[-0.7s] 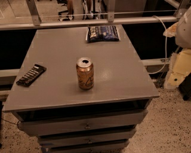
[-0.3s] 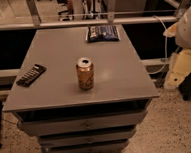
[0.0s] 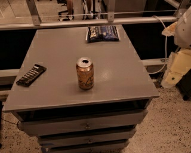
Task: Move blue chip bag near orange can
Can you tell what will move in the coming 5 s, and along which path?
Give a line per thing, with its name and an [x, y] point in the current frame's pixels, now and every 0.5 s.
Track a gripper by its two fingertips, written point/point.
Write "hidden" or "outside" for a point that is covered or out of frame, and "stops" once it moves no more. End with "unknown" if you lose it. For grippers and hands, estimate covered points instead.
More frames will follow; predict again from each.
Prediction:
blue chip bag: [103, 34] [103, 34] [103, 34] [103, 34] [103, 34] [103, 34] [103, 34] [99, 34] [98, 33] [101, 32] [104, 37]
robot gripper: [166, 86]/[163, 33] [149, 68]/[155, 25] [135, 56]/[145, 21] [121, 46]/[134, 18] [107, 37]/[122, 15] [105, 40]/[119, 20] [104, 43]/[115, 26] [107, 40]/[112, 30] [112, 33]/[111, 30] [115, 28]/[115, 26] [118, 34]/[118, 32]

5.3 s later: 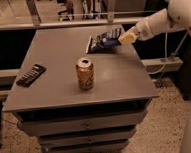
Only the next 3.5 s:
blue chip bag: [105, 41] [109, 49] [110, 54] [110, 59] [110, 63] [109, 65] [110, 68] [110, 69]
robot gripper: [119, 40]/[120, 38] [123, 51]/[123, 48] [125, 58]/[125, 55] [124, 64]/[125, 61] [122, 69]/[123, 66] [120, 73]/[121, 69] [128, 75]/[131, 63] [136, 78]/[140, 57]

